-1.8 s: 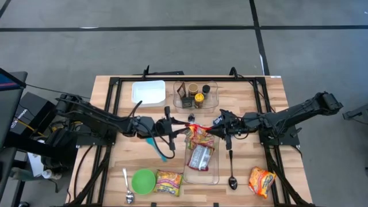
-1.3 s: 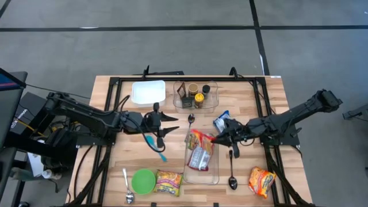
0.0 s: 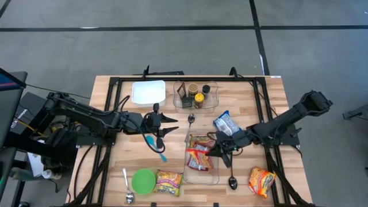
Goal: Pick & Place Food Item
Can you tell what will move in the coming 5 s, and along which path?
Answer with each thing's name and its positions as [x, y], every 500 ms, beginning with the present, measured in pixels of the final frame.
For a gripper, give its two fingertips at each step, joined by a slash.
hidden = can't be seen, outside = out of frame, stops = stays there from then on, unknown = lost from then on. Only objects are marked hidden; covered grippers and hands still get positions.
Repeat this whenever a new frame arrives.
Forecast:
red and orange ramen packet: [200, 158] [200, 155] [202, 151] stops
robot's left gripper: [178, 121]/[179, 127] [178, 121]/[179, 127] [178, 122]/[179, 127] [178, 122]/[179, 127] [178, 122]/[179, 127] [178, 122]/[179, 127] [178, 122]/[179, 127] [177, 123]/[178, 128] [170, 151]/[169, 156] [157, 167]/[155, 172] [156, 171]/[156, 176]
robot's right gripper: [206, 155]/[206, 155] [207, 150]/[207, 150] [210, 144]/[210, 144] [211, 141]/[212, 139] [211, 142]/[212, 138] [210, 144]/[212, 136] [211, 141]/[212, 134] [216, 134]/[217, 127] [217, 130]/[218, 122] stops

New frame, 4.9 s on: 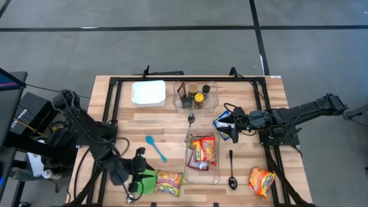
yellow and pink ramen packet: [168, 183] [168, 183] [168, 183] [168, 183] [168, 183] [168, 183] [169, 182] [170, 180] [171, 173] [171, 166] [171, 163]
robot's left gripper: [155, 171]/[154, 176] [160, 183]/[158, 188] [163, 195]/[160, 200] [171, 196]/[171, 196] [175, 196]/[175, 196] [167, 194]/[167, 194] [159, 193]/[159, 193] [160, 185]/[160, 185] [163, 178]/[163, 178] [163, 170]/[163, 170] [163, 167]/[163, 167]

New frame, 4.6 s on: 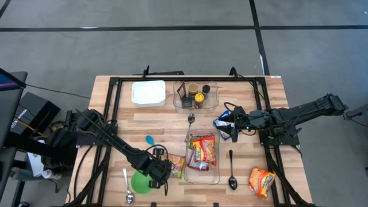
robot's left gripper: [163, 170]/[163, 170] [163, 167]/[163, 167] [157, 164]/[157, 164] [154, 166]/[154, 168] [164, 171]/[164, 173] [176, 176]/[176, 176] [181, 178]/[181, 178] [160, 164]/[160, 164] [157, 168]/[157, 168] [157, 166]/[158, 170] [158, 166]/[159, 172]

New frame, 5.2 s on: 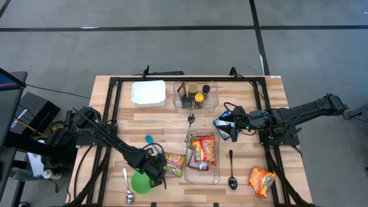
yellow and pink ramen packet: [171, 163] [172, 163] [172, 162] [172, 162] [171, 159] [171, 150] [174, 139] [180, 134] [186, 137] [191, 139] [195, 139]
robot's left gripper: [157, 167]/[158, 173] [158, 166]/[160, 172] [160, 166]/[161, 170] [161, 167]/[161, 168] [161, 166]/[161, 166] [163, 156]/[163, 156] [167, 147]/[167, 147] [173, 138]/[173, 138] [176, 137]/[176, 137] [183, 143]/[183, 143] [189, 145]/[189, 145]
robot's right gripper: [217, 126]/[219, 119] [217, 126]/[219, 119] [217, 126]/[219, 119] [217, 126]/[219, 119] [217, 126]/[219, 119] [217, 126]/[219, 119] [217, 126]/[219, 119] [216, 134]/[216, 124] [212, 142]/[213, 132] [217, 144]/[219, 134] [218, 151]/[219, 139]

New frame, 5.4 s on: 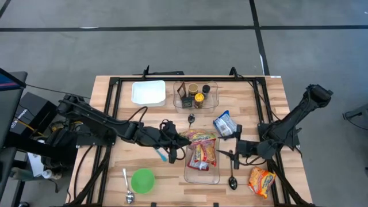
yellow and pink ramen packet: [198, 138] [201, 141] [200, 141] [200, 142] [200, 143] [201, 144] [201, 146] [201, 154] [202, 161] [203, 165] [202, 168]
robot's left gripper: [191, 142]/[191, 142] [192, 145]/[192, 145] [192, 145]/[192, 145] [192, 145]/[192, 145] [192, 146]/[192, 146] [191, 144]/[191, 150] [189, 140]/[189, 148] [187, 137]/[187, 144] stops
robot's right gripper: [217, 149]/[218, 138] [211, 148]/[214, 137] [211, 148]/[213, 139] [212, 146]/[212, 144] [212, 145]/[212, 145] [212, 146]/[212, 146] [213, 148]/[213, 148] [214, 153]/[214, 153] [217, 160]/[217, 160] [216, 163]/[216, 163] [213, 170]/[213, 170]

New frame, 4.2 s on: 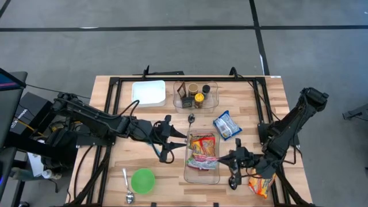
yellow and pink ramen packet: [203, 163] [202, 166] [202, 169] [201, 171] stops
robot's left gripper: [187, 137]/[187, 144] [187, 137]/[187, 144] [187, 138]/[187, 144] [187, 137]/[187, 144] [187, 137]/[187, 144] [187, 137]/[187, 144] [187, 138]/[187, 145] [185, 140]/[185, 146] [180, 149]/[179, 155] [169, 155]/[169, 160] [165, 153]/[165, 159]
robot's right gripper: [218, 160]/[218, 160] [215, 166]/[215, 166] [212, 171]/[212, 171] [212, 170]/[212, 170] [210, 167]/[210, 167] [210, 168]/[210, 165] [212, 171]/[212, 168] [214, 169]/[214, 166] [214, 159]/[214, 156] [211, 153]/[212, 150] [211, 152]/[211, 149]

